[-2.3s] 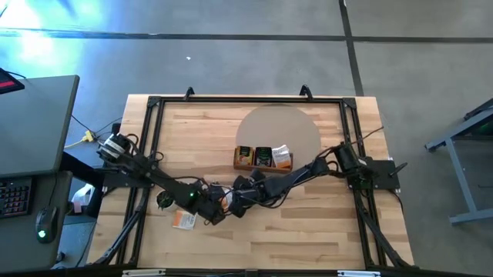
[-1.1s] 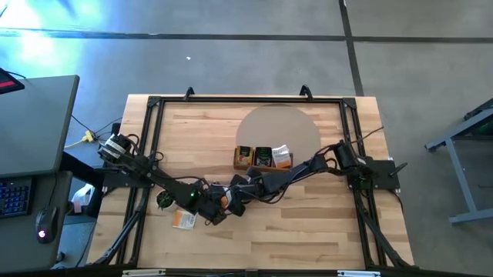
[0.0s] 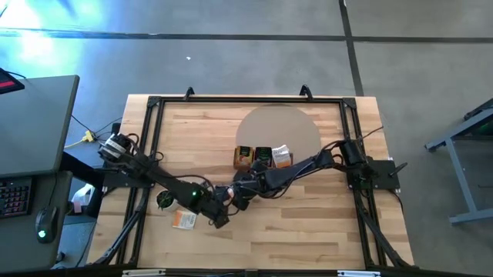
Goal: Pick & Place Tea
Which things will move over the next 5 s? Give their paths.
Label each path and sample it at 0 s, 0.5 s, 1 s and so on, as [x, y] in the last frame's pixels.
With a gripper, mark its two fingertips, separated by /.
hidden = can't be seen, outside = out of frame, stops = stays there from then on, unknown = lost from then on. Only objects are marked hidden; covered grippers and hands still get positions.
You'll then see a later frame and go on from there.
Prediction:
white and orange tea packet: [228, 195] [228, 195] hidden [274, 155] [277, 156] [279, 157] [281, 159] stops
robot's left gripper: [222, 202]/[224, 207] [223, 200]/[225, 204] [224, 200]/[226, 204] [224, 200]/[226, 204] [224, 200]/[226, 204] [224, 200]/[227, 204] [224, 200]/[227, 204] [203, 215]/[204, 220] [181, 216]/[182, 221] [199, 215]/[200, 220] [195, 202]/[196, 207]
robot's right gripper: [238, 187]/[242, 181] [240, 186]/[243, 181] [246, 181]/[247, 180] [275, 152]/[275, 152] [284, 150]/[284, 150] [284, 150]/[284, 148] [279, 161]/[279, 161] [251, 188]/[251, 187] [253, 195]/[253, 194] stops

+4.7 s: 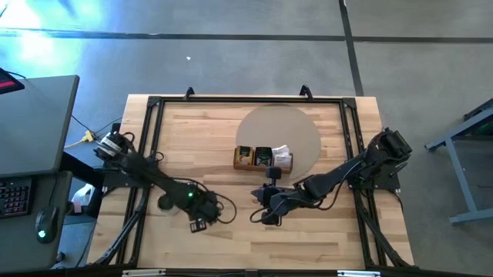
white and orange tea packet: hidden [191, 217] hidden [239, 199] [240, 199] [243, 198] [244, 199] [245, 206] [246, 212] stops
robot's left gripper: [198, 208]/[199, 213] [194, 205]/[194, 210] [204, 215]/[204, 220] [232, 200]/[234, 205] [227, 185]/[229, 190] [225, 189]/[227, 193] [225, 194]/[227, 198] [227, 213]/[228, 218] [233, 216]/[234, 221] stops
robot's right gripper: [252, 194]/[252, 193] [250, 200]/[250, 199] [250, 199]/[250, 198] [250, 199]/[250, 198] [247, 204]/[247, 204] [244, 201]/[244, 201] [244, 198]/[244, 198] [244, 201]/[244, 201] [248, 207]/[248, 206] [250, 209]/[251, 201] [247, 212]/[248, 205]

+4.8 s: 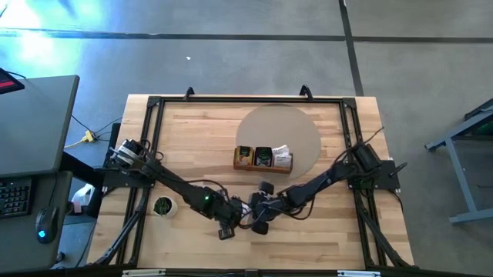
white and orange tea packet: [246, 214] [245, 213] [252, 213] [270, 186] [286, 159] [282, 157] stops
robot's left gripper: [233, 215]/[234, 220] [233, 212]/[234, 217] [231, 208]/[232, 213] [229, 201]/[230, 206] [229, 202]/[230, 206] [229, 202]/[231, 207] [229, 202]/[231, 207] [229, 202]/[231, 207] [229, 202]/[231, 207] [229, 202]/[230, 206] [211, 179]/[213, 184]
robot's right gripper: [248, 212]/[249, 205] [246, 209]/[248, 203] [249, 206]/[249, 205] [280, 163]/[280, 163] [290, 153]/[290, 153] [288, 155]/[288, 155] [285, 153]/[285, 153] [285, 152]/[285, 151] [285, 155]/[285, 155] [284, 163]/[286, 158] [284, 165]/[286, 161]

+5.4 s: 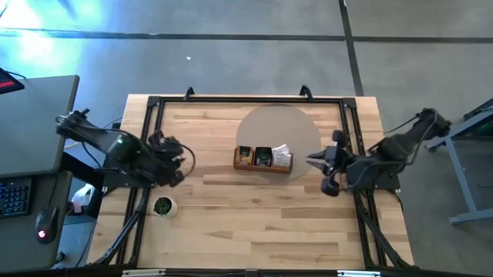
robot's left gripper: [184, 155]/[186, 160] [187, 151]/[188, 156] [187, 149]/[188, 154] [192, 140]/[193, 144] [193, 136]/[195, 139] stops
robot's right gripper: [306, 162]/[307, 158] [311, 167]/[312, 163] [330, 162]/[329, 158] [324, 160]/[324, 157] [316, 155]/[316, 151] [311, 151]/[311, 148] stops

